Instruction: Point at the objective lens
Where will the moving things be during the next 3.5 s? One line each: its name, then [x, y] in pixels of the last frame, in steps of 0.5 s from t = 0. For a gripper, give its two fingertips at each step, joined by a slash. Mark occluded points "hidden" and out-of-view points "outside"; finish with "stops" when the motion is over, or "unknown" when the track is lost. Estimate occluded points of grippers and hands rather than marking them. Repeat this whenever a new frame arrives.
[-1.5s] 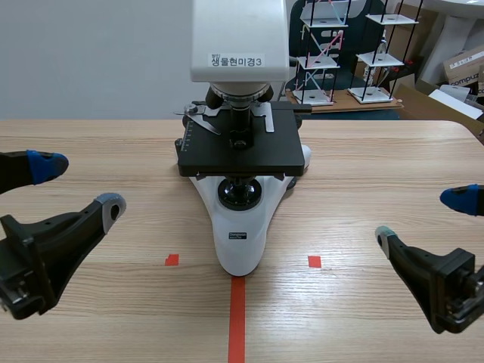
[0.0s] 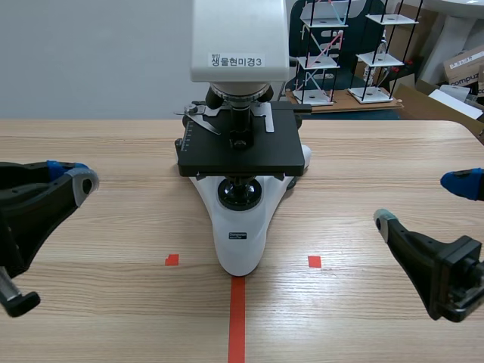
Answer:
left gripper: [88, 172]/[95, 178] [143, 155]/[150, 160] [198, 138]/[206, 141] [207, 128]/[215, 131] [211, 124]/[219, 127] stops

